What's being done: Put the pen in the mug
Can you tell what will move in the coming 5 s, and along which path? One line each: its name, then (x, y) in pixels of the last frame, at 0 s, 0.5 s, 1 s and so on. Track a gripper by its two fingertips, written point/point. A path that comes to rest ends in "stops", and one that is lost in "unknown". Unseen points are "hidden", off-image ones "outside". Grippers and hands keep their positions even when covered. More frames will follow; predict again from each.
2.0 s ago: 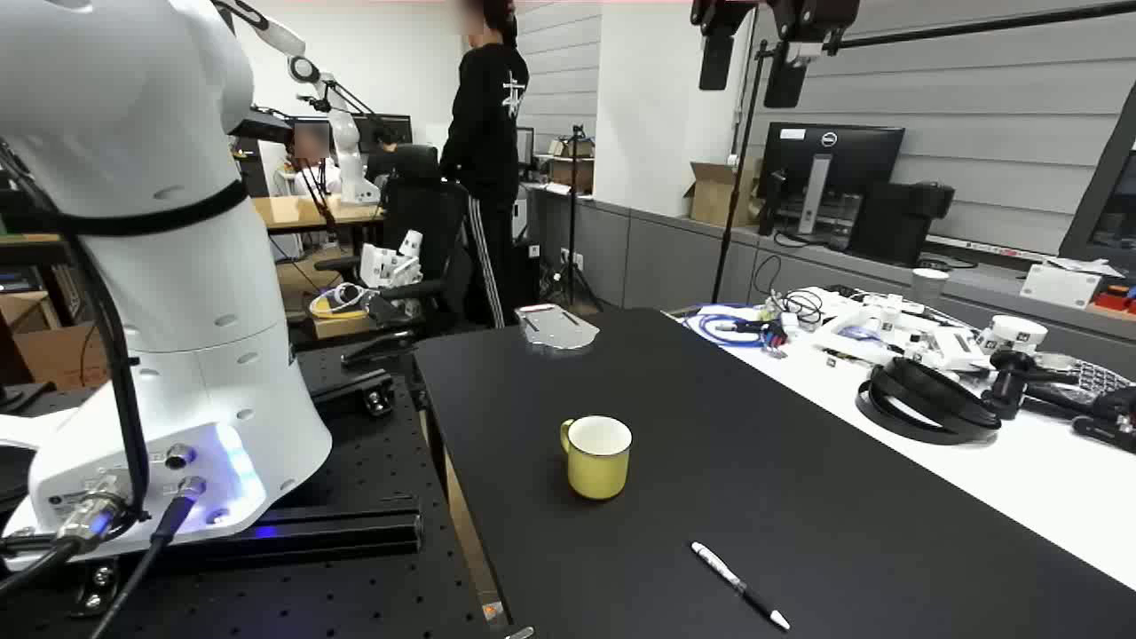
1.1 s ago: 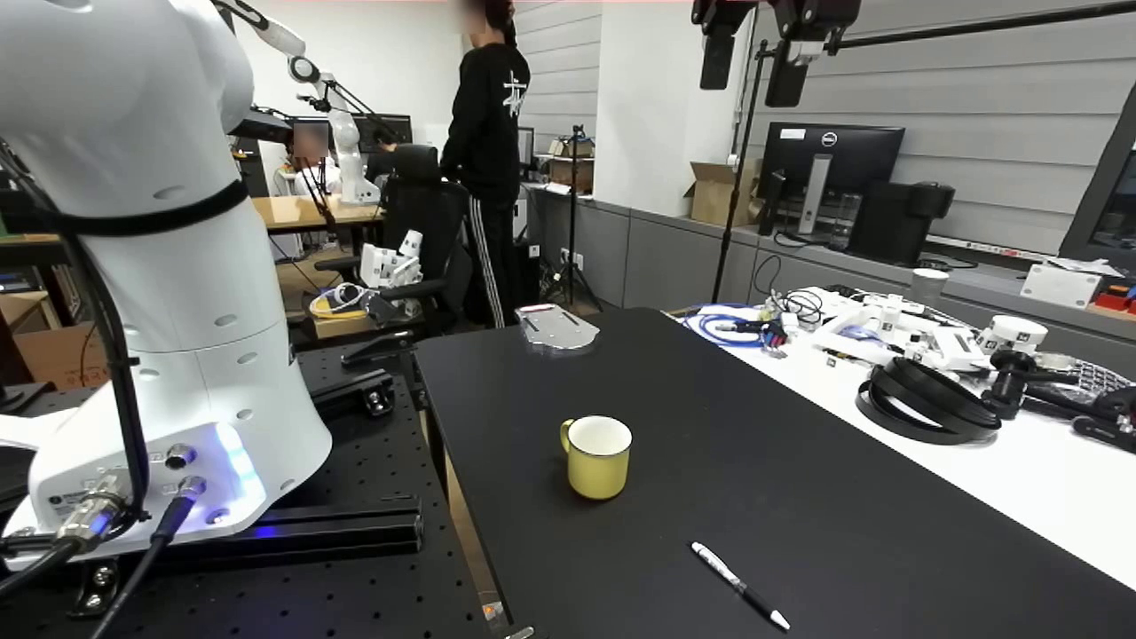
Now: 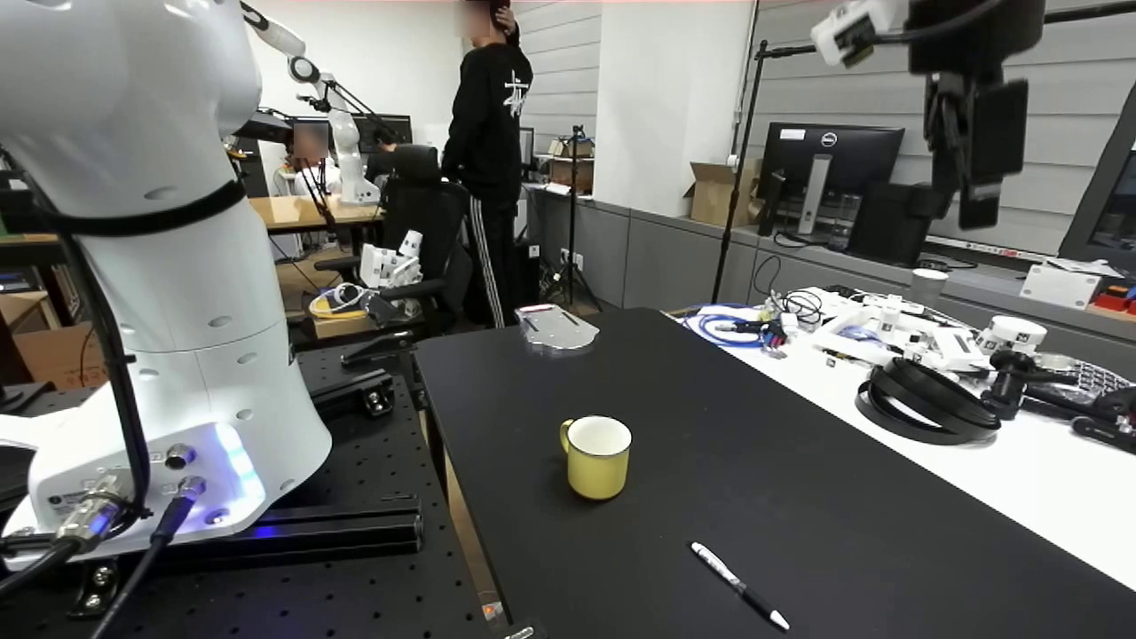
gripper: (981, 224)/(951, 193) (889, 386)/(907, 349) (855, 394)/(883, 359) (854, 397)/(883, 362) (811, 484)/(843, 447) (759, 565)/(792, 525) (750, 588)/(783, 547) (754, 591)/(787, 549) (757, 593)/(788, 551) (754, 599)/(785, 557) (743, 612)/(776, 570)

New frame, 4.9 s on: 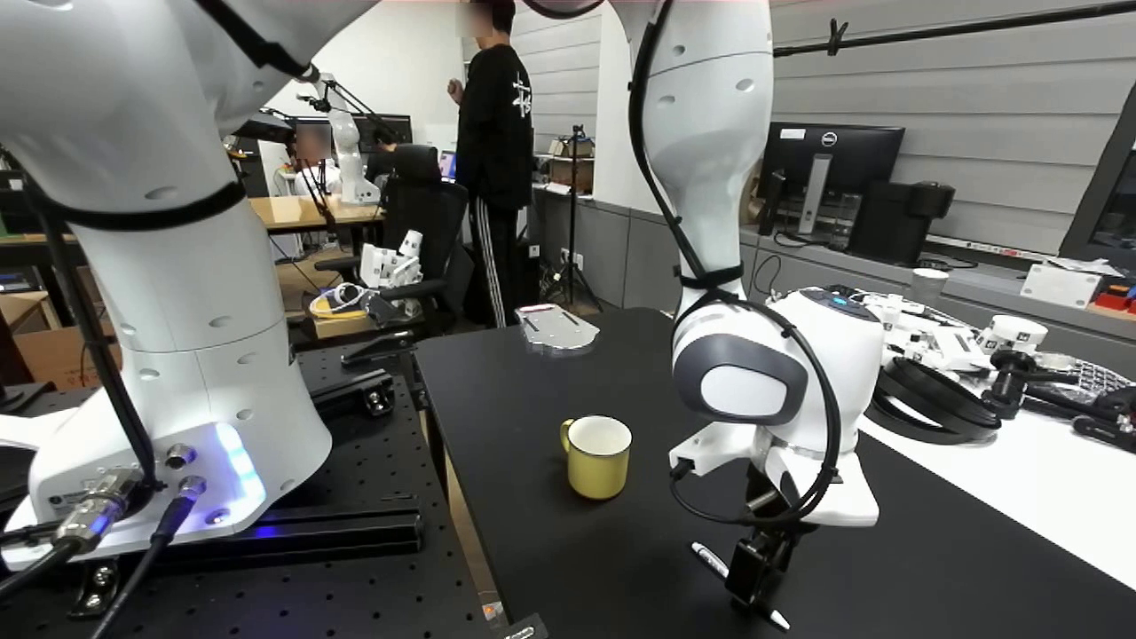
black and white pen: (740, 586) (740, 586) (744, 582) (755, 543) (774, 470) (775, 430) (763, 416) (742, 406) (711, 400) (679, 402) (647, 412)
gripper: (746, 609)/(778, 566) (752, 607)/(773, 579) (762, 606)/(769, 597) (771, 574)/(778, 566) (789, 477)/(794, 470) (833, 438)/(834, 431) (818, 412)/(818, 406) (769, 403)/(769, 397) (737, 396)/(737, 392) (699, 397)/(699, 393) (669, 407)/(669, 403)

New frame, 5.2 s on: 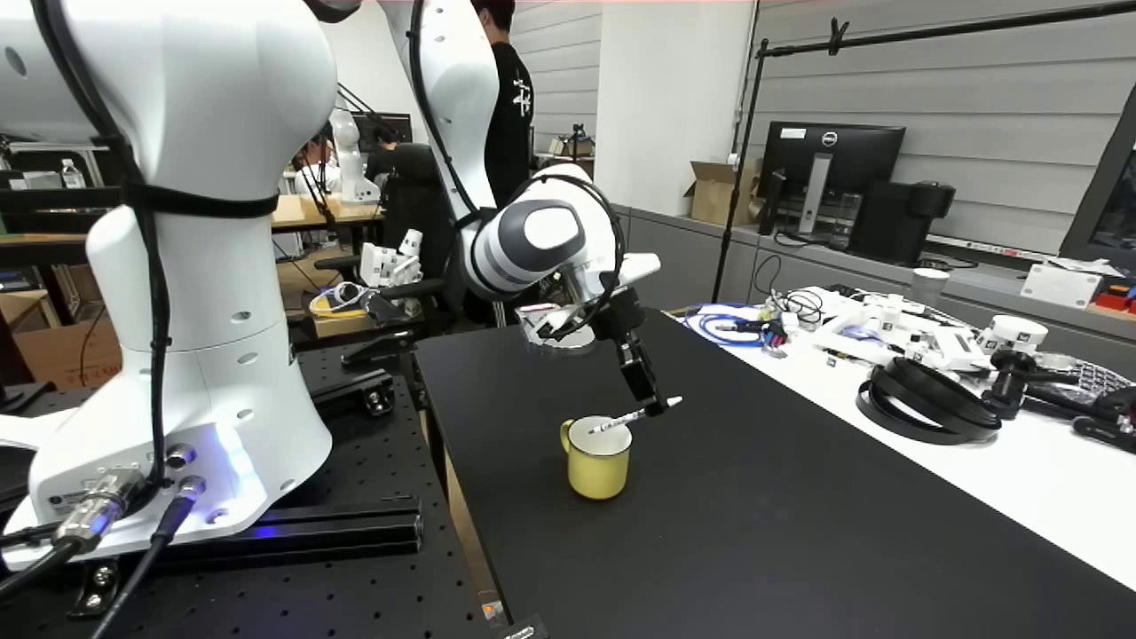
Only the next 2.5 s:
black and white pen: (634, 415) (621, 428) (608, 440) stops
gripper: (660, 413)/(660, 409) (641, 423)/(641, 419) (634, 430)/(634, 420) (646, 424)/(649, 404) (687, 401)/(674, 381) (685, 403)/(652, 385)

